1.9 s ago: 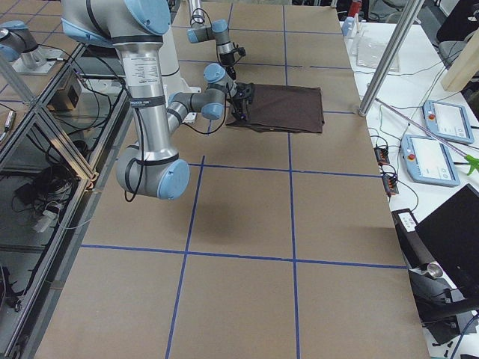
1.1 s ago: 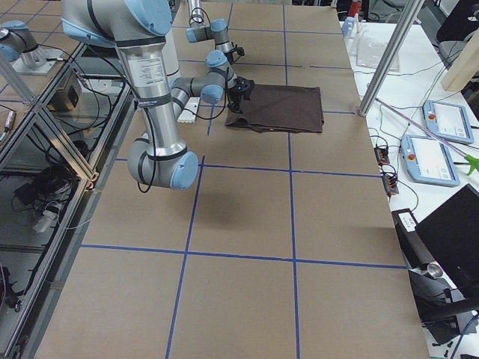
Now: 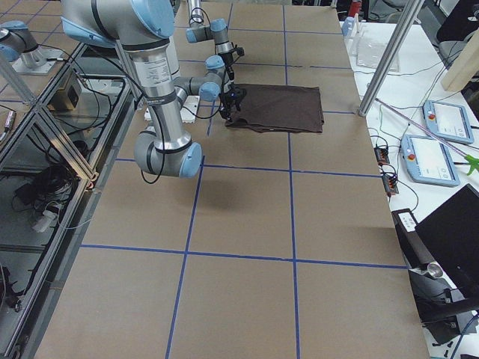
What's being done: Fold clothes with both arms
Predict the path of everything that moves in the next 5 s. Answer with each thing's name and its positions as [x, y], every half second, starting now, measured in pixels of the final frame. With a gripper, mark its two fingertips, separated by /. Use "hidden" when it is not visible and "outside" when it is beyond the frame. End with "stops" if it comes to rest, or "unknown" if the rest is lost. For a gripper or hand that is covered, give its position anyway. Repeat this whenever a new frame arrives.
dark brown shirt: [277, 108] [277, 108] [277, 108] [277, 108] [277, 108] [275, 107] [271, 105] [246, 103] [248, 103] [252, 106] [254, 109]
robot's left gripper: [233, 88]/[233, 88] [233, 88]/[233, 88] [233, 88]/[233, 88] [233, 88]/[233, 88] [233, 88]/[233, 88] [233, 88]/[233, 88] [227, 75]/[227, 75] [217, 55]/[217, 55] [234, 63]/[234, 63] [259, 69]/[259, 69] [271, 81]/[271, 81]
robot's right gripper: [239, 112]/[231, 122] [237, 113]/[229, 123] [236, 114]/[229, 123] [237, 114]/[230, 123] [237, 114]/[233, 120] [237, 115]/[237, 115] [233, 101]/[232, 102] [216, 87]/[216, 88] [232, 92]/[231, 92] [254, 101]/[254, 102] [265, 109]/[265, 110]

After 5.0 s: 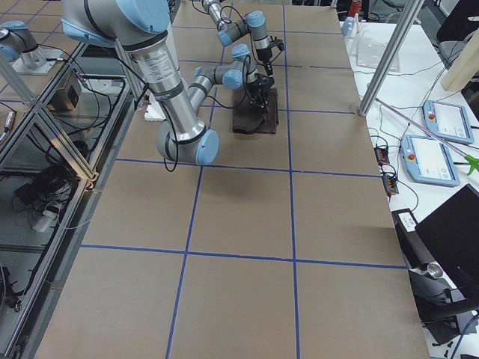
robot's left gripper: [271, 82]/[271, 82] [273, 80]/[273, 82] [275, 72]/[274, 79] [274, 72]/[274, 79] [274, 72]/[273, 79] [271, 81]/[272, 88] [272, 85]/[273, 94] [282, 73]/[281, 84] [288, 61]/[286, 71] [269, 35]/[264, 44] [273, 3]/[266, 12]
robot's right gripper: [266, 109]/[265, 110] [268, 107]/[265, 111] [264, 97]/[259, 108] [270, 111]/[267, 121] [287, 123]/[284, 133] [302, 122]/[299, 133] [301, 122]/[298, 133] [300, 124]/[297, 135] [298, 122]/[297, 134] [291, 138]/[294, 153] [270, 183]/[274, 203]

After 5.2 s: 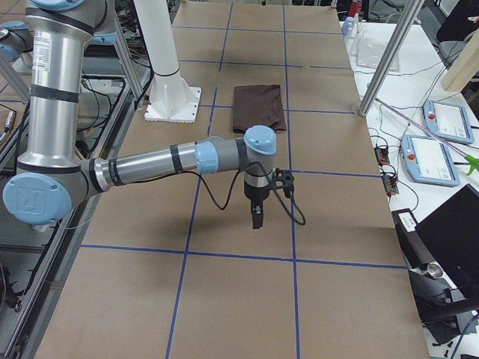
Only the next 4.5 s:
robot's left gripper: outside/[265, 7] outside/[258, 2] outside outside outside stops
robot's right gripper: [257, 202]/[259, 224] [219, 232]/[215, 258] [216, 233]/[210, 260] [229, 227]/[224, 254] [244, 231]/[240, 257] stops

